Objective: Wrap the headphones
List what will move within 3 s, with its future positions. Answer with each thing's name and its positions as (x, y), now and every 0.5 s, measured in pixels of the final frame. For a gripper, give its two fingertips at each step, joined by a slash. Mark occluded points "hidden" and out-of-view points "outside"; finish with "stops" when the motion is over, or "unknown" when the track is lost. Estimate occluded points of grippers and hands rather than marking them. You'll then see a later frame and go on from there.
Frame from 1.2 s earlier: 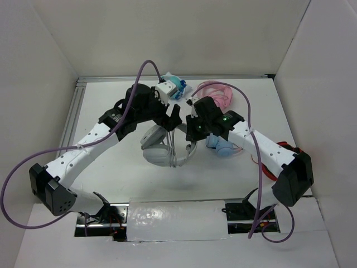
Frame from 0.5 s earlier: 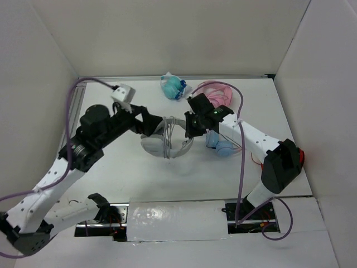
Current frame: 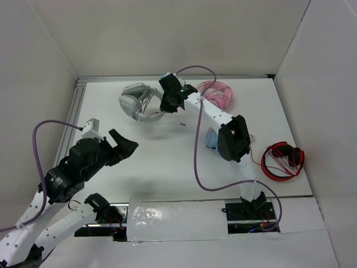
grey-white headphones with cable: (141, 103) (126, 108) (98, 136) (96, 142) stops
robot's left gripper: (122, 150)/(137, 143) (116, 161)/(128, 149) (117, 163)/(128, 152) (118, 164)/(129, 152) (117, 164)/(129, 152) (126, 158)/(141, 150) (139, 153)/(155, 148)
robot's right gripper: (162, 110)/(164, 111) (144, 118)/(147, 119) (118, 143)/(121, 143) (112, 144)/(120, 144) (106, 135)/(124, 136) (169, 112)/(187, 116) (224, 120)/(241, 131)

